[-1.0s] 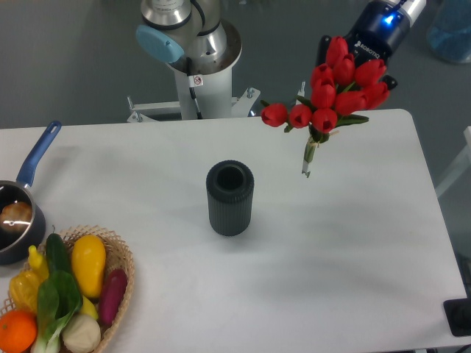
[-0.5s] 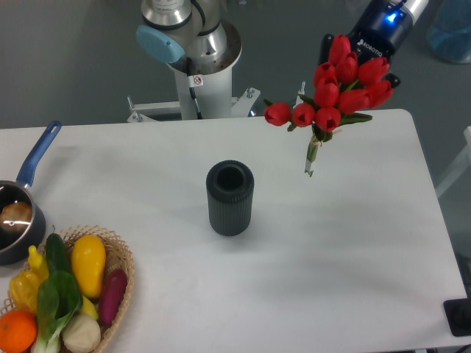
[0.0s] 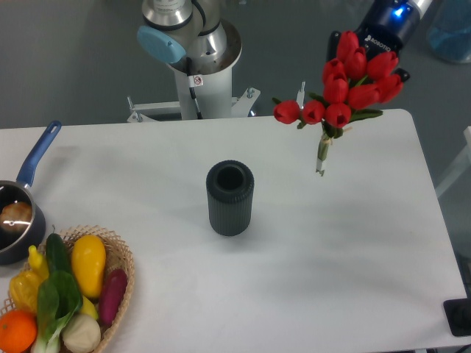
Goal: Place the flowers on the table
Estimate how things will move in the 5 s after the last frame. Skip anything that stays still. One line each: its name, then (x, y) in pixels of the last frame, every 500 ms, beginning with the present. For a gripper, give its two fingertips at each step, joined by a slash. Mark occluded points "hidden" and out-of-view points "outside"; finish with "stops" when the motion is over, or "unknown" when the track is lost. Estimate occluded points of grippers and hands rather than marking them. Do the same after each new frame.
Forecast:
bouquet of red tulips: (344, 95) (364, 83) (374, 91) (385, 118) (375, 142) (358, 171) (351, 178) (346, 181) (339, 183) (329, 187) (320, 192)
gripper: (348, 115)/(327, 103) (368, 105)/(345, 94) (381, 97)/(359, 88) (394, 114)/(373, 108) (388, 132)/(368, 126) (375, 159)/(356, 152) (372, 168)/(353, 160) (367, 167)/(349, 158) (363, 164)/(346, 155) (351, 173)/(334, 163) (345, 178)/(329, 168)

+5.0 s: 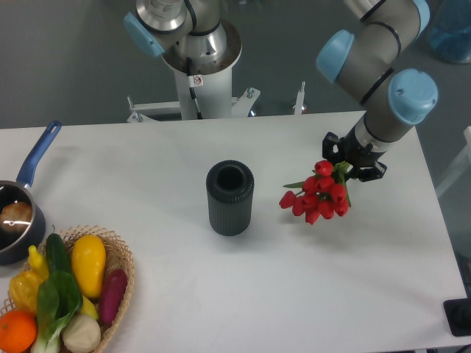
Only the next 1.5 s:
bouquet of red tulips: (320, 192) (322, 203) (322, 210) (322, 210)
gripper: (345, 178)/(329, 168) (345, 183)/(327, 172) (357, 185)/(327, 166) (390, 186)/(349, 169)

